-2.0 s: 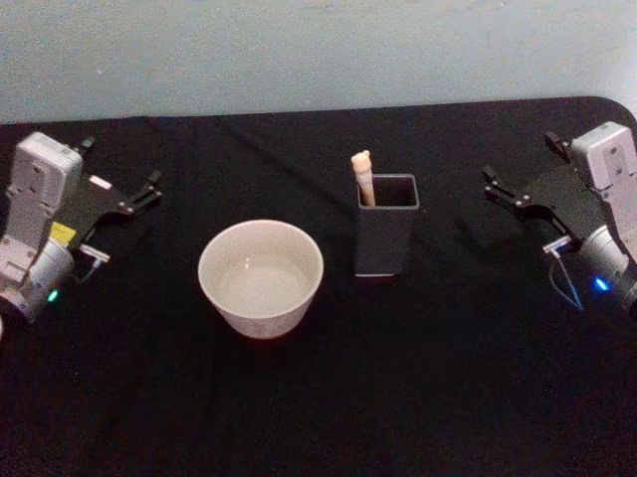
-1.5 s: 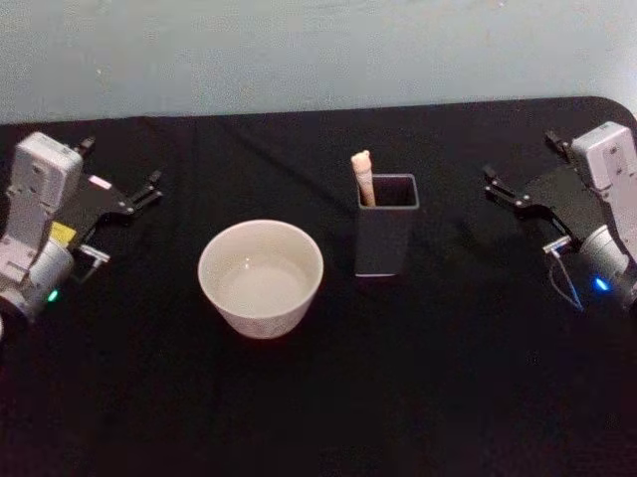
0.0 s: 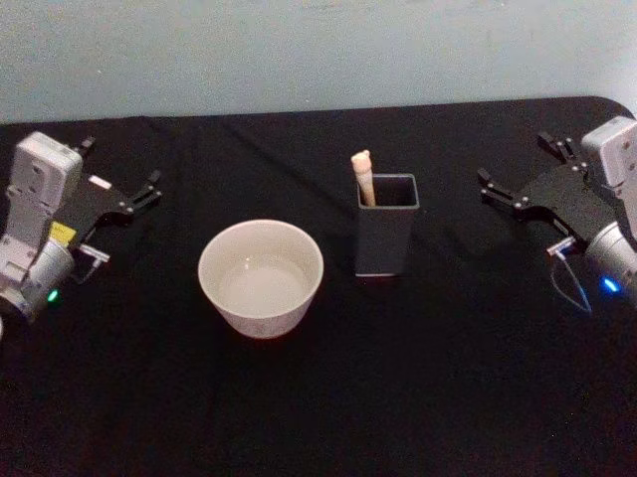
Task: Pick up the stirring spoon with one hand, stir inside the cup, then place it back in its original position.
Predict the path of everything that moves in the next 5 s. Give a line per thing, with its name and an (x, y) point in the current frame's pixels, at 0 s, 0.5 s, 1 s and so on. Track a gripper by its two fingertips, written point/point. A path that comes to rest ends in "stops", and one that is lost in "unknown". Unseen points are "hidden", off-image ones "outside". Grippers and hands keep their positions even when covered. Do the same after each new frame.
metal spoon with cream handle: (370, 206) (370, 206) (370, 206) (370, 206) (370, 206) (370, 206) (370, 206) (371, 205) (371, 200) (370, 192) (367, 147)
robot's right gripper: (484, 170)/(541, 135) (460, 173)/(514, 134) (415, 189)/(462, 145) (369, 192)/(415, 151) (341, 178)/(388, 142) (336, 177)/(383, 141) (336, 178)/(383, 142) (344, 171)/(374, 147) (355, 163)/(366, 155) (354, 150)/(365, 142) (356, 101)/(367, 92)

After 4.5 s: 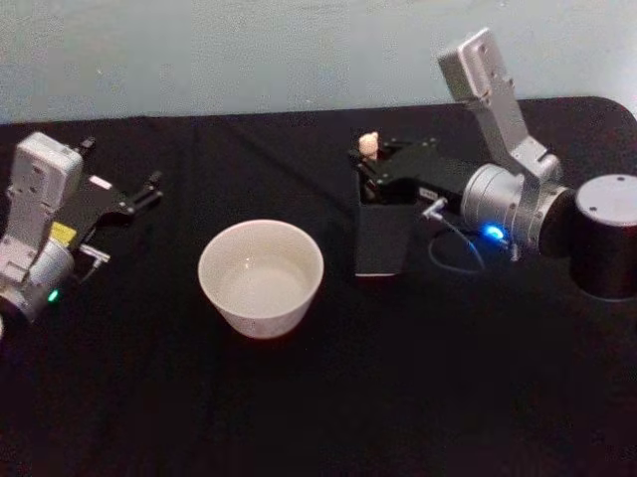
metal spoon with cream handle: (370, 192) (367, 147) (366, 103) (312, 99) (267, 164) (250, 202) (246, 218) (252, 224) (265, 225) (267, 240) (252, 241)
robot's right gripper: (354, 150)/(365, 142) (356, 101)/(367, 92) (352, 50)/(365, 41) (292, 51)/(304, 41) (240, 120)/(251, 108) (227, 167)/(237, 154) (220, 184)/(229, 172) (226, 189)/(236, 177) (243, 189)/(253, 177) (249, 206)/(258, 193) (214, 227)/(223, 213)

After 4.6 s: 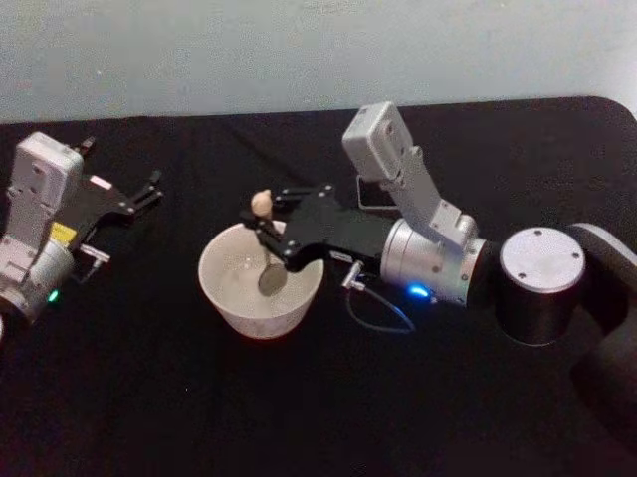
metal spoon with cream handle: (267, 243) (249, 240) (239, 234) (262, 231) (264, 245) (255, 245) (249, 230) (261, 227) (274, 235) (267, 251) (246, 247)
robot's right gripper: (244, 211)/(253, 198) (208, 226)/(217, 212) (217, 200)/(226, 187) (241, 195)/(250, 183) (250, 212)/(259, 199) (216, 220)/(225, 207) (222, 198)/(231, 186) (239, 192)/(249, 180) (264, 205)/(273, 193) (254, 223)/(263, 209) (224, 217)/(233, 204)

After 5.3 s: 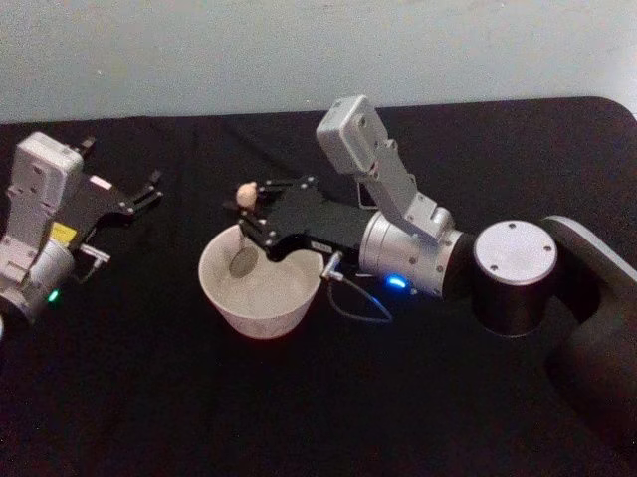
metal spoon with cream handle: (244, 231) (254, 223) (262, 195) (294, 134) (338, 97) (368, 112) (392, 129) (389, 156) (384, 188) (378, 206) (370, 203)
robot's right gripper: (228, 201)/(238, 188) (239, 192)/(248, 180) (248, 175)/(258, 162) (279, 81)/(290, 69) (342, 50)/(354, 39) (376, 67)/(389, 56) (386, 87)/(398, 76) (380, 119)/(392, 109) (378, 157)/(389, 148) (377, 173)/(388, 164) (373, 176)/(391, 161)

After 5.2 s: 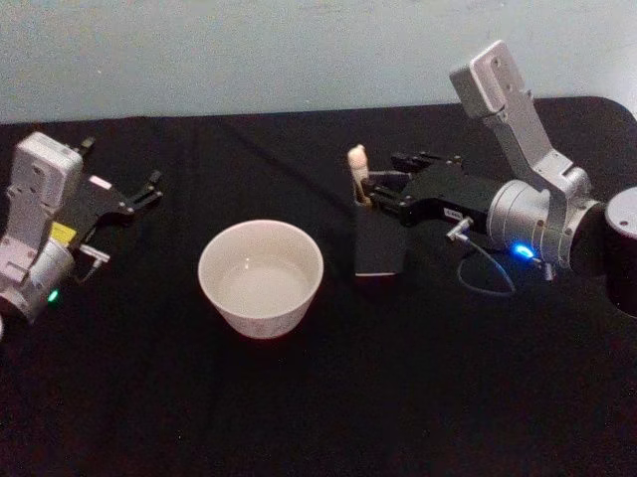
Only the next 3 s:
robot's right gripper: (368, 179)/(394, 157) (357, 188)/(406, 148) (380, 110)/(438, 76) (426, 135)/(487, 109) (426, 156)/(484, 131) stops

